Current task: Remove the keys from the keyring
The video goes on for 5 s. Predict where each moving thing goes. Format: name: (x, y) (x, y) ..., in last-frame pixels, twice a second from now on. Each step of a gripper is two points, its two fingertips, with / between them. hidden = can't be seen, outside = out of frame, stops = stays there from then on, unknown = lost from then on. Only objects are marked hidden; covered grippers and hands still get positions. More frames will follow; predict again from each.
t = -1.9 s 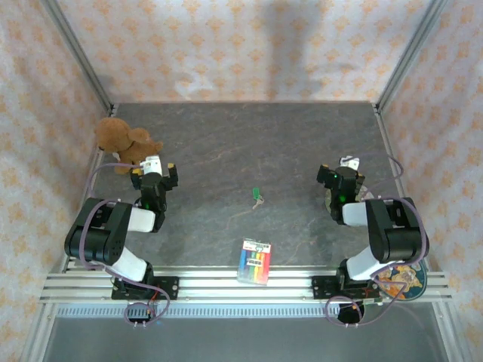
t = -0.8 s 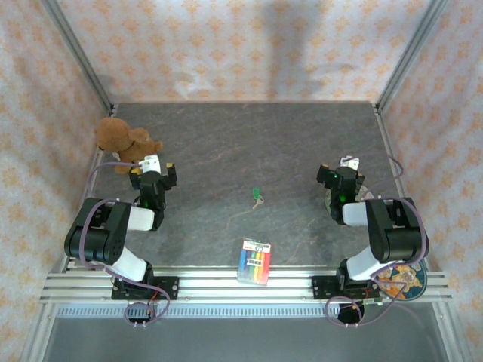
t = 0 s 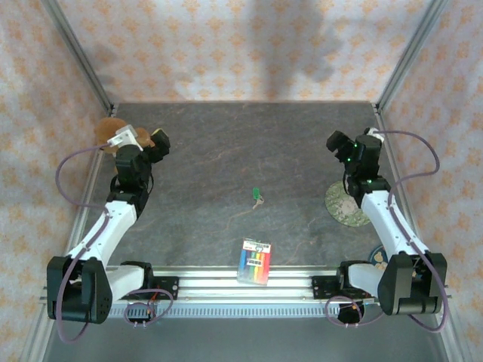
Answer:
keyring with silver key and green tag: (257, 198) (257, 198) (257, 198) (257, 198) (257, 198) (258, 197) (259, 196) (257, 189) (253, 176) (250, 170) (249, 173)
robot's left gripper: (134, 144)/(158, 132) (191, 175)/(206, 170) (204, 201)/(220, 198) (205, 204)/(221, 200) (204, 205)/(220, 201) (203, 207)/(219, 203) (203, 207)/(219, 203) (206, 177)/(224, 176) (224, 164)/(237, 172) (237, 168)/(246, 183) (251, 171)/(255, 186)
robot's right gripper: (337, 136)/(357, 151) (294, 171)/(306, 176) (270, 199)/(283, 201) (256, 196)/(266, 195) (257, 194)/(262, 194) (257, 195)/(261, 195) (260, 195)/(262, 194) (261, 166)/(262, 166) (256, 157)/(257, 157) (251, 163)/(252, 162) (248, 164)/(249, 163)

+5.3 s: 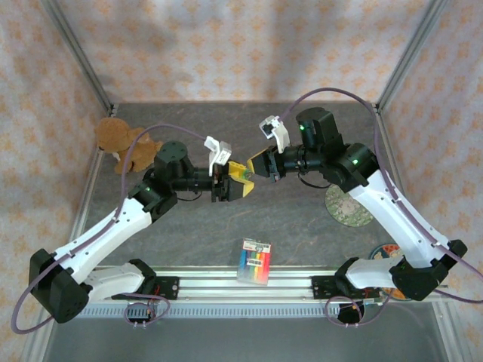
keyring with silver key and green tag: (248, 174) (246, 173) (244, 171) (243, 167) (245, 161) (250, 154) (252, 151) (253, 150) (251, 151) stops
robot's left gripper: (251, 174)/(253, 185) (248, 178)/(249, 180) (245, 176)/(245, 176) (244, 170)/(244, 170) (246, 164)/(246, 164) (252, 157)/(252, 157) (255, 150)/(255, 150) (254, 151)/(254, 151) (250, 153)/(250, 154) stops
robot's right gripper: (249, 164)/(250, 163) (249, 165)/(250, 164) (248, 167)/(256, 161) (260, 166)/(273, 161) (258, 168)/(266, 162) (256, 164)/(259, 154) (250, 163)/(251, 154) (251, 162)/(250, 158) (254, 159)/(254, 159) (251, 164)/(250, 157) (249, 160)/(249, 159)

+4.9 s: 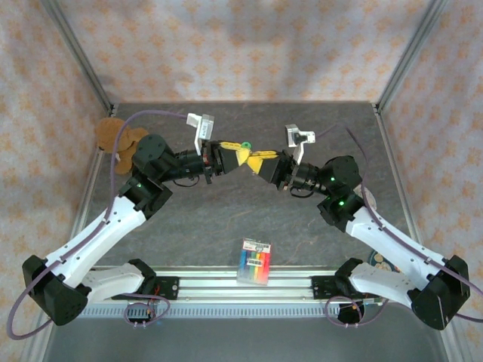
keyring with silver key and green tag: (248, 150) (247, 152) (248, 160) (251, 173) (255, 176) (255, 179) stops
robot's left gripper: (249, 151)/(249, 151) (244, 154)/(244, 154) (235, 156)/(239, 163) (223, 165)/(232, 175) (237, 183)/(246, 197) (244, 180)/(252, 192) (251, 179)/(256, 188) (253, 181)/(255, 183) (255, 182)/(255, 182) (251, 181)/(251, 181) (243, 182)/(247, 190)
robot's right gripper: (249, 160)/(248, 158) (252, 161)/(252, 161) (251, 156)/(251, 156) (253, 170)/(253, 170) (256, 174)/(256, 174) (256, 176)/(256, 176) stops

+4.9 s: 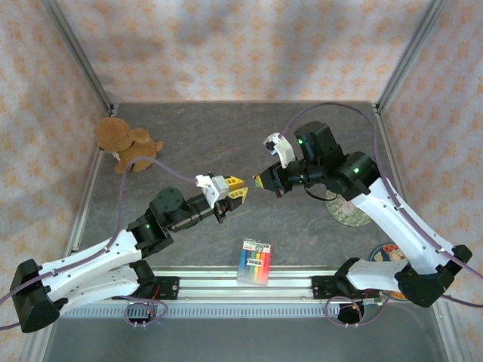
robot's left gripper: (243, 182)/(247, 188) (245, 182)/(252, 194) (251, 180)/(256, 189) (254, 183)/(255, 184) (251, 183)/(251, 183) (244, 185)/(248, 191) (249, 180)/(254, 191) (253, 183)/(253, 183) (250, 184)/(250, 184) (244, 189)/(244, 190) (244, 182)/(250, 193)

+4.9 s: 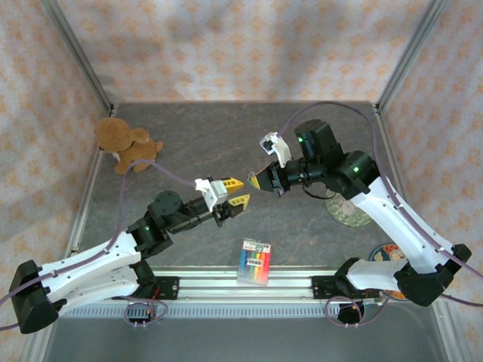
robot's left gripper: (243, 184)/(249, 195) (244, 178)/(252, 192) (245, 171)/(257, 189) (248, 169)/(256, 181) (252, 174)/(254, 177) (252, 171)/(254, 175) (253, 173)/(254, 174) (254, 174)/(254, 175) (258, 179)/(259, 179) stops
robot's right gripper: (254, 180)/(254, 180) (253, 180)/(253, 180) (249, 181)/(249, 181) (247, 185)/(247, 185) (249, 183)/(249, 183) (249, 183)/(249, 183) (251, 180)/(251, 180) (255, 180)/(255, 180) (261, 183)/(261, 183) stops

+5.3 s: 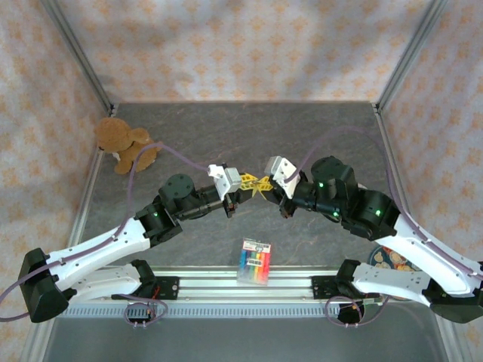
robot's left gripper: (259, 182)/(260, 182) (257, 183)/(258, 184) (254, 180)/(254, 180) (255, 181)/(255, 181) (256, 182)/(256, 183) (257, 185)/(257, 185) (254, 183)/(254, 184) (251, 186)/(251, 187) (251, 191)/(252, 191) (253, 198)/(253, 199) (251, 185)/(256, 196)
robot's right gripper: (258, 185)/(258, 185) (251, 187)/(251, 187) (254, 180)/(254, 180) (256, 181)/(256, 181) (256, 185)/(256, 185) (254, 189)/(254, 189) (249, 186)/(249, 186) (246, 187)/(246, 187) (245, 192)/(245, 192) (247, 197)/(247, 197) (249, 186)/(249, 186)

